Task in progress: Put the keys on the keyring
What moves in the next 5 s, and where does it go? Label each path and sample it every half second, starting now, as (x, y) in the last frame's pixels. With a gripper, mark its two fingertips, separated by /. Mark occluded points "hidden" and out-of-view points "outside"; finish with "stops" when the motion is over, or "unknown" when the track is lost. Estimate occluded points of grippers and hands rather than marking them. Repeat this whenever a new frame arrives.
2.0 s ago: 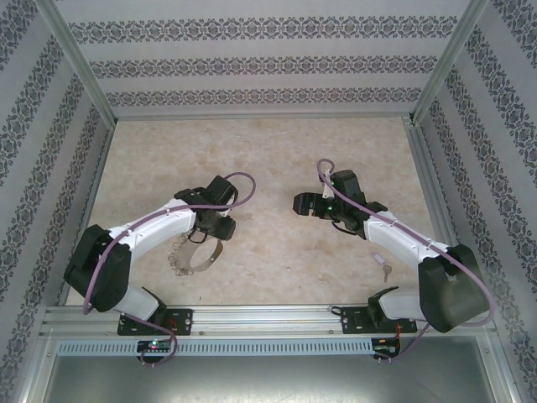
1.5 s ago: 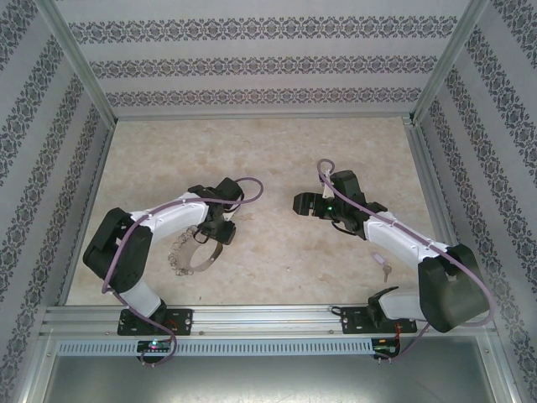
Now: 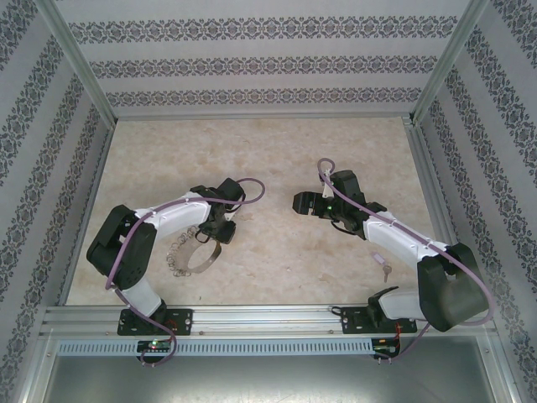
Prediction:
metal keyring plate with small rings: (194, 249) (194, 249) (202, 248) (223, 243) (236, 240) (236, 239) stops
robot's left gripper: (217, 234)/(226, 238) (219, 235)/(224, 237) (223, 236)/(224, 236) (255, 232)/(255, 233) (259, 229)/(267, 234) (252, 226)/(264, 232) (248, 231)/(255, 234) (255, 233)/(261, 236) (255, 229)/(261, 232) stops
robot's right gripper: (296, 202)/(317, 205) (296, 202)/(317, 205) (297, 201)/(318, 204) (301, 201)/(326, 206) (304, 201)/(329, 207) (305, 208)/(328, 213) stops

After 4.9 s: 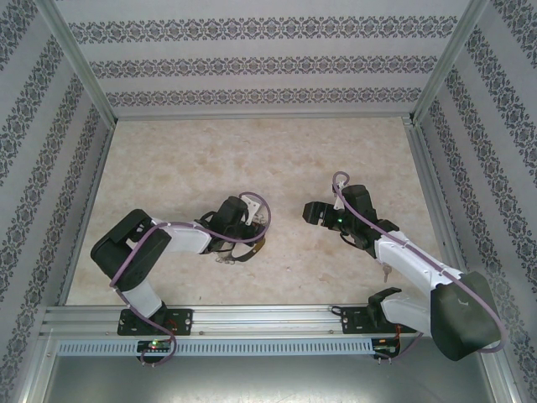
robot's left gripper: (258, 227)/(263, 230) (259, 225)/(264, 228) (259, 226)/(265, 229) (264, 226)/(264, 226) (272, 220)/(272, 220) (264, 230)/(264, 230) (271, 241)/(271, 241) (271, 246)/(271, 246) (269, 241)/(270, 248) stops

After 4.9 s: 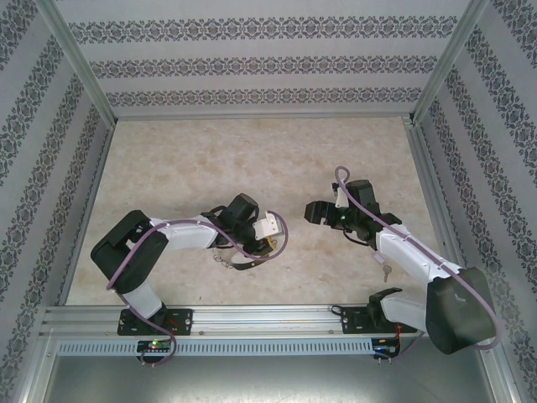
robot's left gripper: (271, 241)/(272, 247) (271, 243)/(273, 248) (269, 242)/(271, 247) (261, 234)/(264, 240) (243, 207)/(248, 211) (234, 200)/(240, 204) (233, 198)/(239, 202) (232, 198)/(238, 202) (230, 201)/(237, 204) (234, 203)/(241, 208) (263, 222)/(268, 227)
robot's right gripper: (307, 212)/(326, 216) (307, 212)/(326, 216) (307, 212)/(326, 216) (293, 225)/(308, 227) (274, 251)/(286, 248) (267, 250)/(276, 247) (273, 249)/(275, 248) (278, 245)/(279, 245) (279, 237)/(280, 235) (287, 230)/(301, 221) (296, 225)/(312, 223)

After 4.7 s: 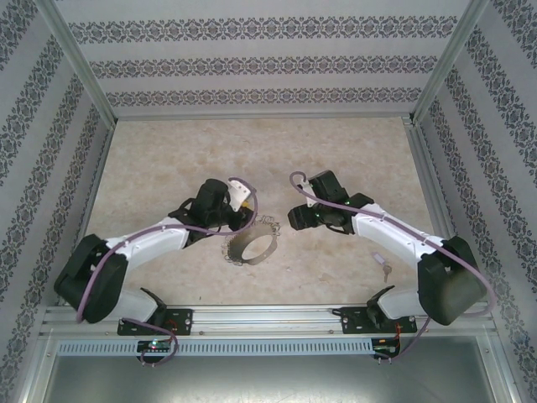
robot's left gripper: (248, 206)/(255, 212) (271, 231)/(275, 236) (276, 230)/(280, 235) (275, 229)/(280, 234) (274, 230)/(279, 235) (274, 228)/(276, 231) (275, 230)/(275, 230) (272, 226)/(272, 226) (271, 225)/(271, 225) (276, 223)/(276, 223) (277, 222)/(277, 222)
robot's right gripper: (293, 219)/(309, 214) (301, 224)/(317, 224) (304, 220)/(320, 222) (305, 219)/(321, 221) (305, 219)/(322, 221) (306, 219)/(322, 221) (306, 218)/(322, 221) (335, 204)/(351, 212) (387, 217)/(397, 235) (376, 236)/(383, 254) (362, 232)/(370, 250)

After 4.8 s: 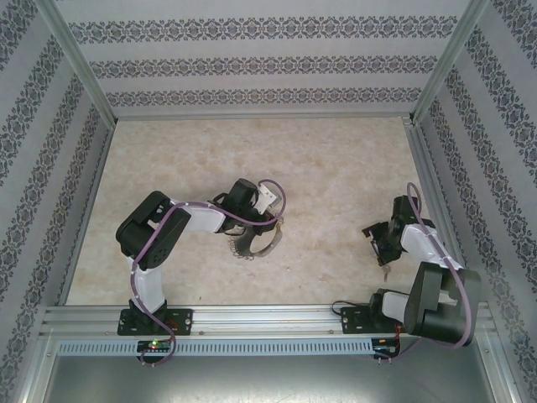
key with lilac tag: (383, 266) (364, 248) (346, 230) (338, 223) (337, 223) (334, 218) (333, 218) (334, 221) (337, 227) (337, 230) (337, 233)
robot's right gripper: (367, 238)/(375, 256) (345, 218)/(354, 235) (330, 190)/(341, 205) (342, 211)/(351, 220) (338, 216)/(346, 224) (339, 217)/(341, 220) (333, 200)/(346, 210) (322, 204)/(333, 211) (325, 219)/(335, 226) (333, 216)/(345, 223) (332, 228)/(343, 233)

